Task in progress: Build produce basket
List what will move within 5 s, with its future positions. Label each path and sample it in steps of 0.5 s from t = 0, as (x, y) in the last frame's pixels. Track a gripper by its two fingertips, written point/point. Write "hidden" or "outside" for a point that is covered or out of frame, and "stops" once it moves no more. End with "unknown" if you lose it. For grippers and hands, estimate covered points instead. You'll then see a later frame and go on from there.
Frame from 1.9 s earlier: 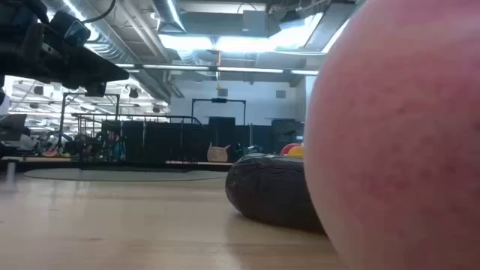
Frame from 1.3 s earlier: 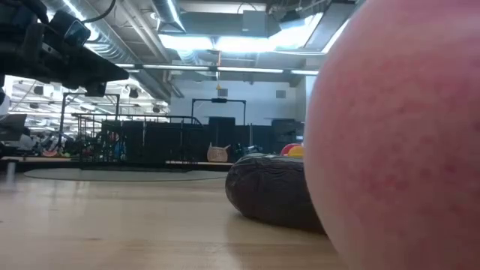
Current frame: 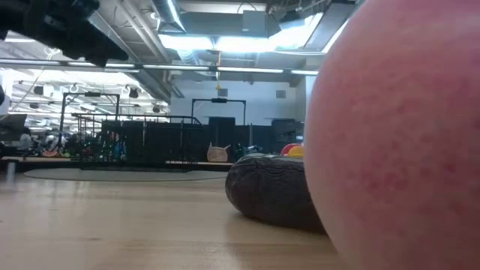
robot's left gripper: (128, 57)/(128, 57) (148, 44)/(148, 44) (152, 42)/(152, 42) stops
robot's right gripper: (350, 44)/(350, 44) (339, 70)/(337, 70) (309, 111)/(308, 109) (298, 146)/(297, 143) (296, 152)/(295, 148) (293, 141)/(292, 137) (293, 124)/(290, 122) (298, 143)/(295, 141) (300, 152)/(296, 149) (298, 147)/(292, 144) (299, 159)/(294, 156)

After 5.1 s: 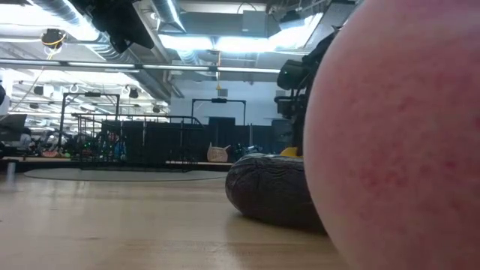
yellow starfruit: (297, 157) (295, 158) (258, 113) (230, 77) (216, 59) (211, 52) (207, 46) stops
robot's left gripper: (154, 44)/(154, 44) (154, 44)/(154, 44) (154, 42)/(154, 42) (157, 25)/(157, 25) (166, 24)/(166, 24) (167, 33)/(168, 32) (183, 37)/(186, 36) (188, 43)/(192, 42) (192, 41)/(195, 41) (196, 39)/(197, 39) (197, 38)/(197, 38)
robot's right gripper: (298, 159)/(294, 156) (294, 154)/(293, 154) (257, 102)/(257, 102) (226, 61)/(226, 61) (215, 46)/(215, 46) (214, 44)/(214, 44) (213, 39)/(213, 39) stops

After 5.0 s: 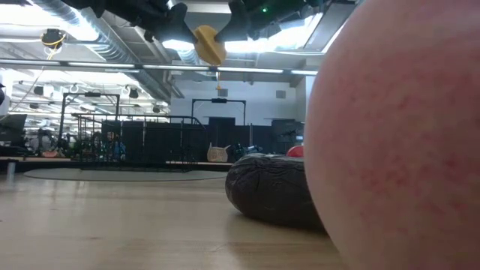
yellow starfruit: (210, 45) (199, 55) (162, 81) (128, 120) (120, 145) (127, 150) (124, 152) (122, 154) stops
robot's left gripper: (197, 38)/(197, 38) (191, 43)/(191, 43) (147, 70)/(147, 70) (122, 111)/(122, 111) (118, 136)/(118, 136) (121, 142)/(122, 142) (117, 142)/(122, 144) (121, 127)/(126, 128) (129, 111)/(134, 112) (124, 79)/(126, 76) (46, 36)/(44, 26)
robot's right gripper: (212, 38)/(213, 39) (215, 36)/(219, 37) (222, 20)/(225, 22) (222, 18)/(225, 20) (222, 18)/(225, 20) (222, 18)/(225, 20) (222, 18)/(225, 20) (230, 18)/(233, 20) (240, 21)/(242, 22) (242, 26)/(244, 27) (243, 27)/(245, 27)

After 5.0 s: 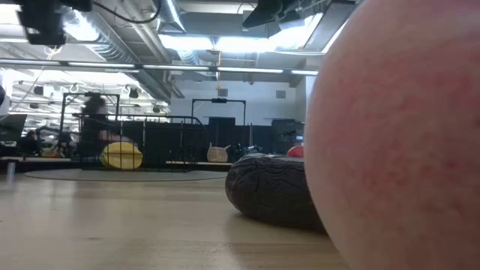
robot's left gripper: (46, 36)/(44, 26) outside outside outside outside outside outside outside outside outside outside

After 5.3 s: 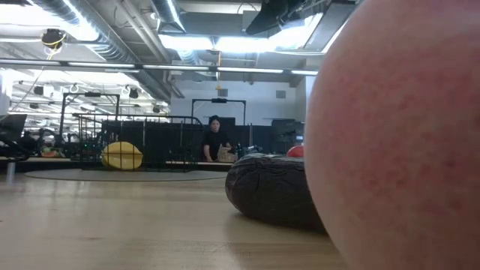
yellow pear: hidden hidden hidden hidden hidden (49, 83) (109, 70) (152, 88) (165, 123) (157, 148) (157, 154)
robot's left gripper: outside outside outside outside outside (55, 42)/(55, 42) (115, 37)/(115, 37) (164, 63)/(164, 63) (172, 103)/(172, 103) (160, 126)/(160, 126) (159, 132)/(159, 132)

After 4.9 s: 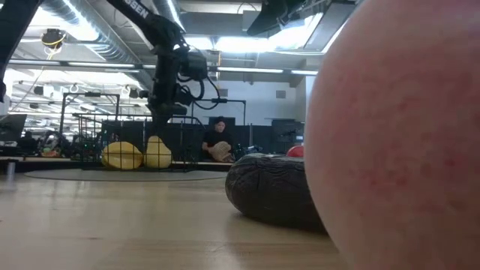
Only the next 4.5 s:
robot's left gripper: (158, 132)/(158, 132) (158, 132)/(158, 132) (157, 131)/(159, 133) (157, 107)/(159, 108) (168, 68)/(171, 66) (166, 53)/(169, 50) stops
robot's right gripper: (247, 34)/(249, 36) (247, 35)/(249, 36) (247, 35)/(249, 36) (260, 29)/(261, 30) (281, 31)/(282, 35) (292, 37)/(298, 43) (313, 47)/(318, 53) (313, 65)/(318, 69) (306, 52)/(309, 60) (302, 55)/(313, 66)

